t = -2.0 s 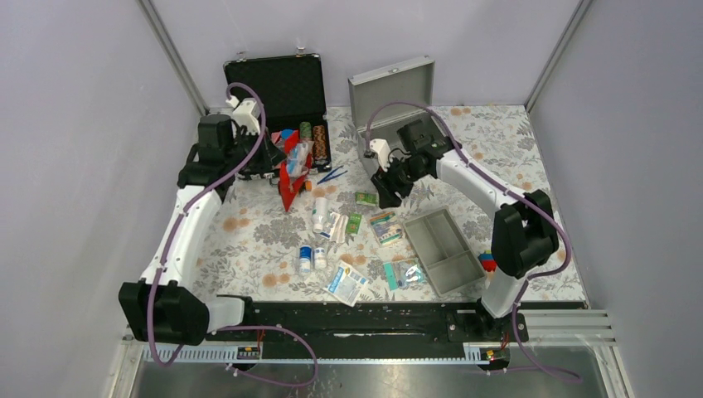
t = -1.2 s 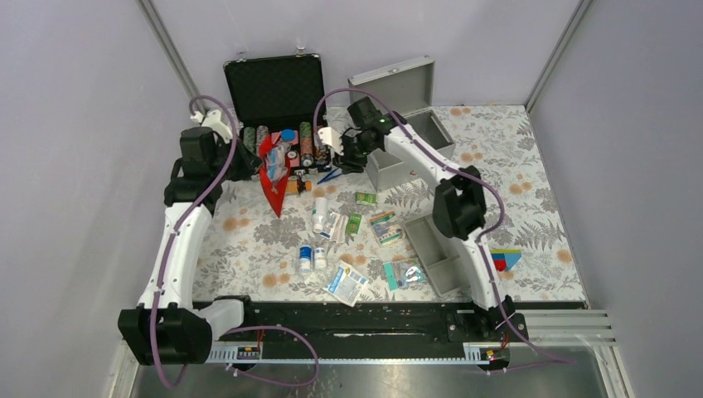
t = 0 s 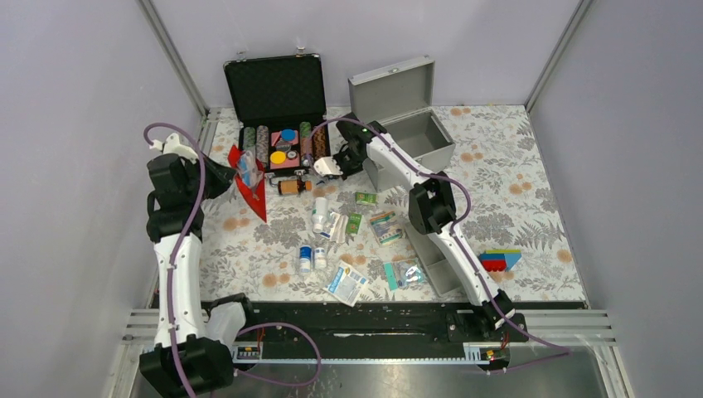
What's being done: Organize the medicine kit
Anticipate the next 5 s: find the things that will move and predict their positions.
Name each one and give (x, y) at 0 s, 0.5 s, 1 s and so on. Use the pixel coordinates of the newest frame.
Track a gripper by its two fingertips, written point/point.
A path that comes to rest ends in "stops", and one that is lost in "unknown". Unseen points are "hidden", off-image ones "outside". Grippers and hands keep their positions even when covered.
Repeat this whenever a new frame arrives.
red first aid pouch: (248, 181) (236, 187) (236, 187) (233, 187) (229, 189) (225, 191) (228, 194) (231, 196) (233, 196) (235, 196) (251, 195)
blue tweezers: (332, 175) (332, 177) (331, 176) (331, 175) (331, 175) (331, 176) (334, 183) (335, 184) (335, 184) (337, 190) (339, 178)
robot's left gripper: (234, 170)/(234, 170) (226, 174)/(226, 173) (228, 174)/(228, 174) (218, 176)/(218, 176) (212, 179)/(212, 178) (210, 179)/(210, 179) (214, 181)/(214, 180) (217, 183)/(217, 183) (218, 183)/(218, 183) (221, 183)/(222, 182) (233, 181)/(234, 180)
robot's right gripper: (342, 175)/(342, 175) (357, 193)/(349, 184) (346, 183)/(339, 169) (344, 174)/(337, 161) (337, 169)/(333, 158) (338, 170)/(333, 158) (350, 196)/(343, 178) (341, 184)/(344, 169) (345, 190)/(347, 177) (344, 185)/(344, 185) (353, 189)/(353, 189)

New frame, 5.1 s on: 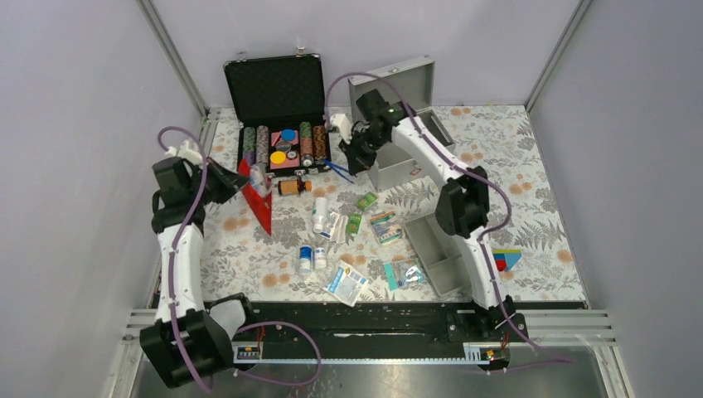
red first aid pouch: (257, 195) (320, 180) (354, 191) (334, 216) (342, 218) (349, 220) (351, 223) stops
blue tweezers: (339, 171) (360, 174) (378, 204) (373, 222) (375, 231) (367, 229) (339, 205) (339, 210) hidden hidden hidden
tall white bottle with green label: (320, 213) (320, 213) (320, 213) (309, 212) (300, 210) (293, 208) stops
clear bag of bandages: (386, 228) (386, 228) (386, 228) (386, 228) (386, 228) (386, 229) (388, 232) (388, 233) (390, 237) stops
robot's left gripper: (248, 178)/(249, 178) (314, 162)/(314, 162) (349, 172)/(349, 172) (349, 216)/(349, 216) (359, 233)/(359, 233) (339, 202)/(339, 202) (343, 199)/(343, 200) (344, 198)/(344, 198) stops
robot's right gripper: (351, 174)/(351, 174) (374, 176)/(374, 176) (392, 199)/(392, 199) (383, 214)/(383, 214) (390, 225)/(390, 225) (375, 221)/(375, 221) (354, 193)/(354, 193) (350, 197)/(350, 197) (357, 207)/(357, 207) (368, 207)/(367, 202) (366, 201)/(366, 198)

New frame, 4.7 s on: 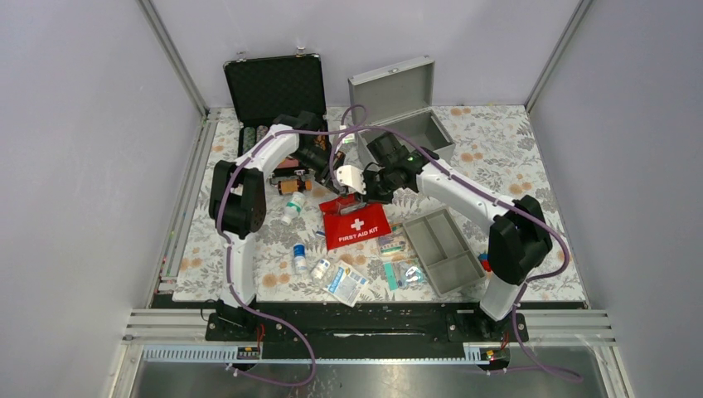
red first aid pouch: (355, 222) (356, 222) (357, 222) (353, 220) (349, 218) (355, 215) (353, 207) (350, 203) (352, 204) (355, 203) (358, 202)
robot's left gripper: (347, 196)/(347, 196) (348, 196)/(348, 196) (349, 196)/(349, 196) (351, 202)/(352, 203) (342, 202)/(343, 202) (352, 192)/(353, 193) (347, 189)/(347, 190) (347, 194)/(347, 195) (350, 190)/(350, 191) (350, 188)/(350, 189) (313, 160)/(321, 173)
robot's right gripper: (368, 203)/(367, 198) (358, 197)/(358, 197) (361, 209)/(362, 208) (370, 193)/(372, 184) (372, 203)/(372, 189) (382, 214)/(383, 199) (383, 197)/(387, 184) (372, 196)/(376, 187) (376, 204)/(380, 193) (377, 198)/(377, 198) (377, 203)/(377, 203)

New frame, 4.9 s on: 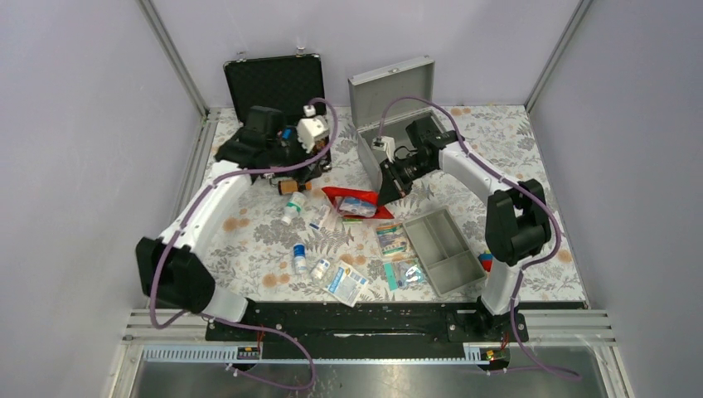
red first aid pouch: (357, 203) (365, 195) (366, 198) (366, 199) (366, 197) (366, 193) (366, 192) (368, 194) (368, 196) (367, 182) (366, 167)
robot's left gripper: (313, 159)/(323, 174) (341, 199)/(341, 200) (366, 197)/(366, 198) (370, 181)/(370, 182) (374, 187)/(374, 188) (371, 174)/(375, 179) (321, 162)/(338, 170) (338, 176)/(352, 183) (361, 192)/(364, 195) (354, 171)/(354, 171) (354, 164)/(355, 164)
robot's right gripper: (378, 204)/(378, 204) (389, 195)/(389, 195) (390, 194)/(390, 194) (391, 195)/(391, 195) (391, 191)/(391, 191) (390, 189)/(390, 189) (392, 193)/(392, 193) (393, 196)/(393, 196) (393, 195)/(394, 195) (388, 167)/(397, 160) (371, 158)/(380, 145)

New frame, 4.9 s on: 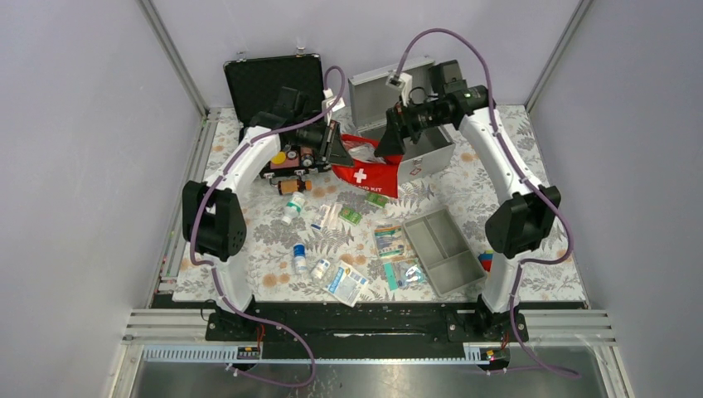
robot's left gripper: (354, 164)/(355, 164) (351, 169)/(352, 169) (339, 148)/(346, 155) (339, 161)/(342, 169) (349, 168)/(349, 169) (348, 165)/(349, 166) (351, 172)/(351, 174) stops
robot's right gripper: (374, 154)/(384, 141) (365, 162)/(370, 156) (368, 158)/(368, 158) (366, 145)/(366, 145) (371, 160)/(373, 159) (373, 157)/(380, 146) (365, 149)/(372, 139) (363, 153)/(367, 147) (360, 164)/(366, 156) (371, 167)/(378, 152) (363, 174)/(367, 154)

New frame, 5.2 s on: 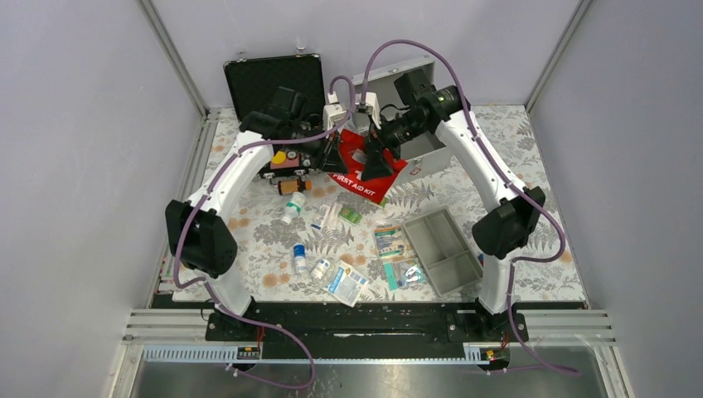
red first aid pouch: (365, 167) (367, 168) (367, 169) (366, 165) (365, 162) (365, 163) (364, 164) (347, 164) (319, 164) (325, 163) (333, 163)
robot's left gripper: (349, 170)/(350, 171) (351, 170)/(351, 172) (350, 170)/(351, 172) (354, 162)/(355, 163) (345, 155)/(349, 160) (350, 152)/(351, 152) (353, 149)/(355, 150) (355, 150)/(355, 150) (321, 155)/(322, 156) (312, 153)/(312, 154) (328, 156)/(329, 157)
robot's right gripper: (361, 179)/(364, 157) (370, 164)/(376, 131) (360, 175)/(366, 149) (362, 169)/(365, 160) (363, 166)/(363, 164) (362, 166)/(362, 165) (359, 168)/(360, 167) (356, 169)/(362, 162) (377, 159)/(390, 148) (380, 162)/(392, 159) (371, 152)/(373, 152)

